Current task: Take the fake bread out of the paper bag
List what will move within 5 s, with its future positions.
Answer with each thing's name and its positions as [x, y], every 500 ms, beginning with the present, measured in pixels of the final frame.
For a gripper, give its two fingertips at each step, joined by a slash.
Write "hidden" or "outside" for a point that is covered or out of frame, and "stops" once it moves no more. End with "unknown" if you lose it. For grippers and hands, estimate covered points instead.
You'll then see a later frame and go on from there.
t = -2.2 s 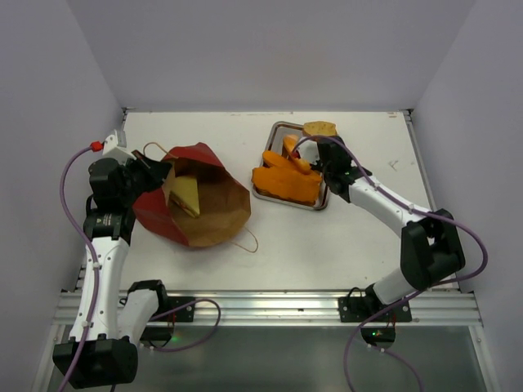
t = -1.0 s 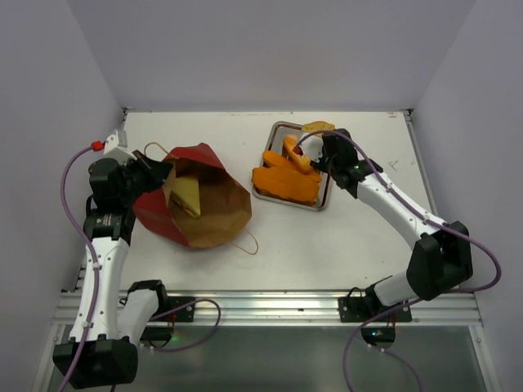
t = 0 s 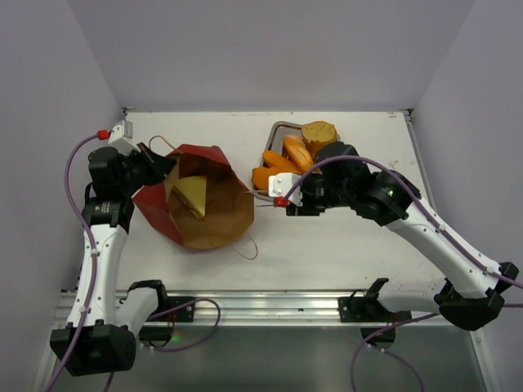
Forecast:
red paper bag: [195, 198] [195, 198] [194, 199] [194, 198] [194, 195] [193, 191] [192, 195] [191, 196] [190, 191] [187, 185] [180, 178]
triangular fake sandwich: [191, 195] [191, 195] [190, 197] [190, 197] [190, 197] [189, 197] [191, 197] [195, 208] [203, 204] [215, 192] [235, 164]
metal tongs: [288, 199] [223, 215] [217, 214] [217, 215] [218, 216] [220, 216] [234, 205] [249, 208] [262, 204] [279, 195] [299, 179]
robot's left gripper: [175, 160]/[175, 160] [175, 162]/[175, 162] [174, 163]/[174, 163] [175, 162]/[175, 162] [175, 162]/[175, 162] [174, 162]/[174, 162] [172, 162]/[172, 162] [172, 162]/[172, 162] [171, 161]/[171, 161] [168, 159]/[168, 159] [163, 154]/[163, 154]
robot's right gripper: [290, 205]/[290, 190] [246, 221]/[244, 208] [222, 221]/[226, 210] [218, 226]/[225, 216] [221, 221]/[228, 212] [225, 217]/[227, 214] [232, 206]/[234, 203] [244, 209]/[246, 206] [259, 203]/[260, 199] [275, 198]/[277, 194] [298, 180]/[300, 176]

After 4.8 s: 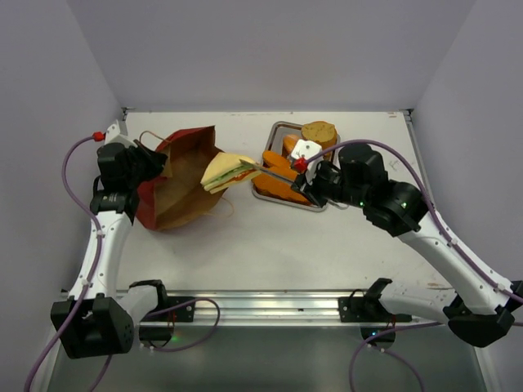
red paper bag: [181, 179] [180, 176] [182, 182] [184, 189] [185, 192] [187, 194] [187, 195] [188, 196] [201, 195] [199, 188] [195, 175]
triangular fake sandwich: [229, 171] [250, 148] [262, 141] [269, 144] [275, 150] [281, 154] stops
metal tongs: [293, 183] [312, 169] [320, 164] [316, 162] [315, 165] [318, 170] [321, 172] [322, 175] [324, 170] [324, 177] [340, 177]
robot's left gripper: [165, 156]/[165, 156] [161, 154]/[161, 154] [158, 156]/[158, 156] [157, 158]/[157, 158] [158, 160]/[158, 160] [160, 161]/[160, 161] [162, 162]/[162, 162] [164, 162]/[164, 162] [175, 163]/[175, 163] [173, 159]/[173, 159] [161, 126]/[161, 126]
robot's right gripper: [292, 186]/[294, 182] [313, 169]/[316, 165] [321, 164]/[324, 161] [315, 164]/[318, 161] [314, 165]/[317, 162] [322, 173]/[324, 170] [324, 177]/[329, 171] [324, 184]/[330, 176] [321, 178]/[328, 170] [321, 182]/[327, 174] [334, 177]/[341, 171]

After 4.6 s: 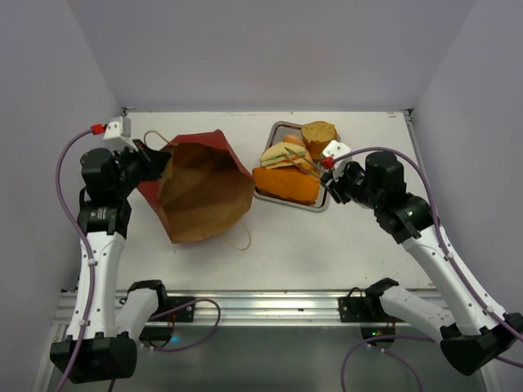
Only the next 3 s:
red paper bag: [198, 186] [195, 173] [192, 160] [190, 151] stops
metal tongs: [324, 178] [342, 176] [360, 174] [372, 179] [371, 197] [372, 202] [373, 202]
robot's left gripper: [168, 153]/[168, 153] [163, 128]/[163, 128] [154, 140]/[159, 123] [134, 121]/[148, 103] [140, 131]/[164, 127] [180, 168]/[199, 175] [187, 181]/[206, 191]
robot's right gripper: [322, 182]/[328, 174] [337, 176]/[344, 171] [349, 173]/[357, 169] [369, 178]/[376, 178] [367, 198]/[376, 198] [364, 201]/[390, 199] [383, 171]/[418, 169]

